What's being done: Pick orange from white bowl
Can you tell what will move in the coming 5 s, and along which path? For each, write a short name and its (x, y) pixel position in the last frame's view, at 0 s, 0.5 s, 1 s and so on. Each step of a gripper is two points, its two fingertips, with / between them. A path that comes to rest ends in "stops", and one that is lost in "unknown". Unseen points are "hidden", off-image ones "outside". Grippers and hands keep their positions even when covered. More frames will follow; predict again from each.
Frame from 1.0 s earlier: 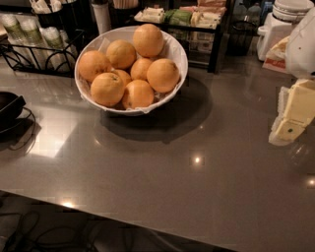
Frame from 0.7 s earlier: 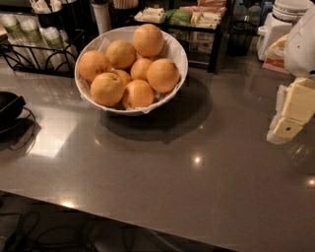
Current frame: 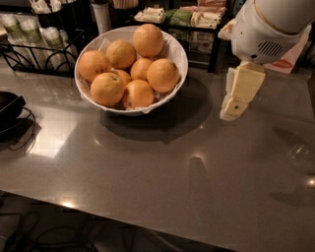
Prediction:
white robot gripper: (225, 118)/(219, 35) (221, 116)/(216, 34) (213, 114)/(209, 33) (203, 111)/(200, 32) (184, 108)/(190, 34) (173, 100)/(185, 29) (166, 93)/(179, 24) (165, 88)/(175, 32) (163, 83)/(171, 41) (162, 85)/(168, 45) (159, 87)/(164, 51)

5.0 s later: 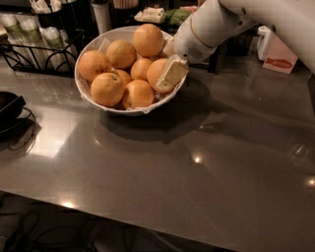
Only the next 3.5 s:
orange: (163, 75) (163, 75) (163, 75) (163, 75) (162, 75) (161, 76) (160, 73) (158, 71)
white robot gripper: (159, 87)/(164, 51) (158, 91)/(163, 54) (156, 95)/(162, 56) (155, 97)/(161, 58) (155, 95)/(161, 59) (155, 94)/(160, 60) (153, 92)/(159, 58) (152, 91)/(157, 55)

